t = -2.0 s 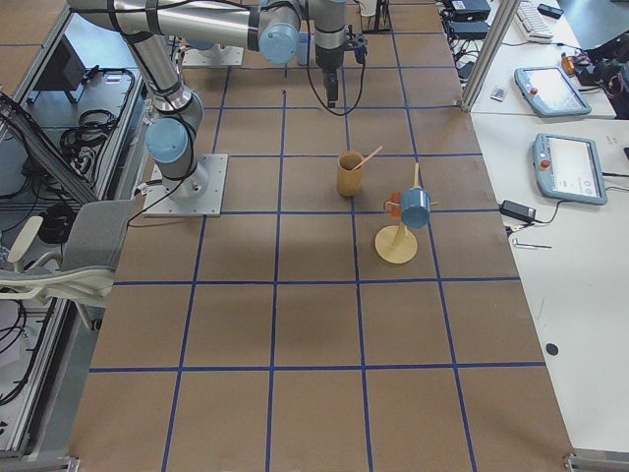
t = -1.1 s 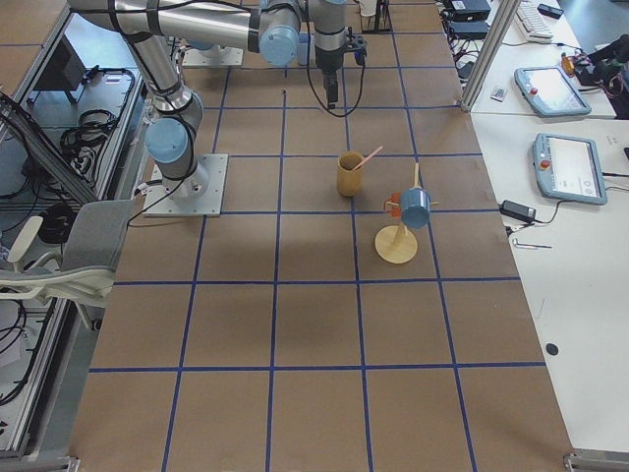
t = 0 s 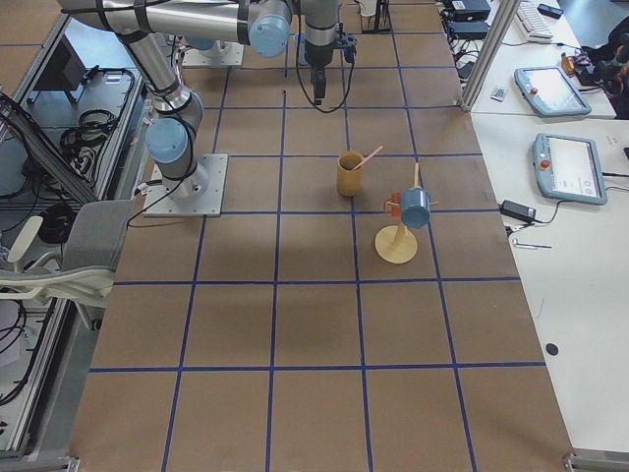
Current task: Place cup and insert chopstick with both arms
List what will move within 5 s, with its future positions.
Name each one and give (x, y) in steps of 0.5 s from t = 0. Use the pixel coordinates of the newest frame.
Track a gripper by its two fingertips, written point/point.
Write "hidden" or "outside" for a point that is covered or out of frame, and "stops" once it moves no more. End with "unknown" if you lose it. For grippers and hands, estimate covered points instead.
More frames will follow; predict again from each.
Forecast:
robot's left gripper: outside outside outside outside/(331, 6) (313, 10)/(313, 21) (306, 15)/(306, 26) (304, 22)/(306, 31) (303, 29)/(306, 39) (300, 36)/(302, 46) (304, 41)/(305, 42) (312, 42)/(312, 43)
robot's right gripper: (315, 84)/(317, 105) (311, 78)/(313, 99) (310, 76)/(312, 98) (317, 77)/(318, 98) (345, 98)/(344, 118) (372, 126)/(368, 147) (379, 143)/(375, 162) (384, 150)/(381, 163) (384, 153)/(383, 158) (384, 153)/(383, 156) (386, 149)/(386, 151)

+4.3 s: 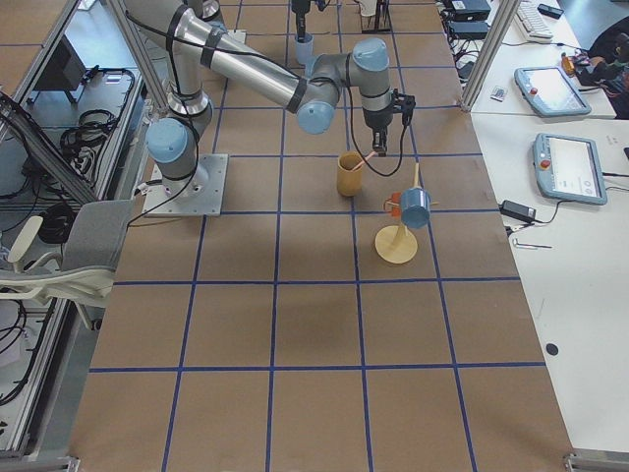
pink chopstick: (361, 164) (362, 160) (363, 157) (366, 151) (376, 132) (375, 108) (370, 87) (356, 69) (341, 52) (326, 52) (318, 55)
light blue cup: (304, 48) hidden hidden hidden (309, 89) stops
robot's left gripper: (302, 41)/(302, 45) (309, 39)/(310, 39) (312, 52)/(313, 53) (311, 72)/(311, 72) (307, 79)/(307, 80) (306, 86)/(306, 87) (309, 76)/(313, 83) (322, 35)/(326, 47) outside/(339, 1) stops
robot's right gripper: (384, 152)/(383, 157) (385, 151)/(385, 153) (390, 145)/(390, 147) (395, 133)/(394, 135) (403, 114)/(403, 116) (404, 82)/(404, 84) (397, 64)/(397, 66) (388, 50)/(388, 52) (362, 31)/(362, 32) (342, 29)/(342, 30) (335, 33)/(335, 34)

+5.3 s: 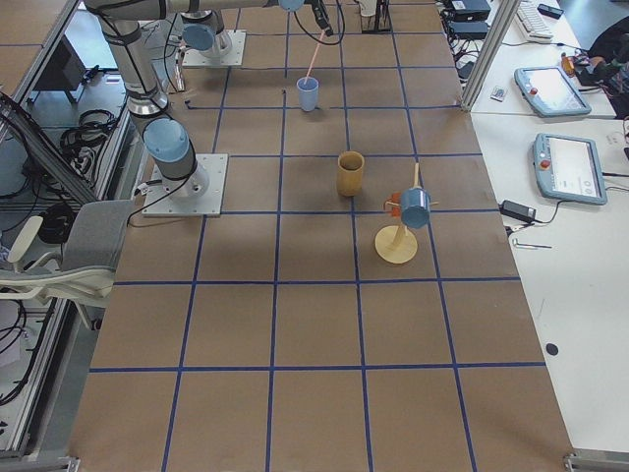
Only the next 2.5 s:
pink chopstick: (314, 57) (317, 71) (318, 81) stops
robot's right gripper: (332, 36)/(332, 37) (329, 40)/(329, 41) (331, 30)/(332, 40) (349, 25)/(349, 39) (355, 45)/(354, 61) (344, 67)/(341, 84)

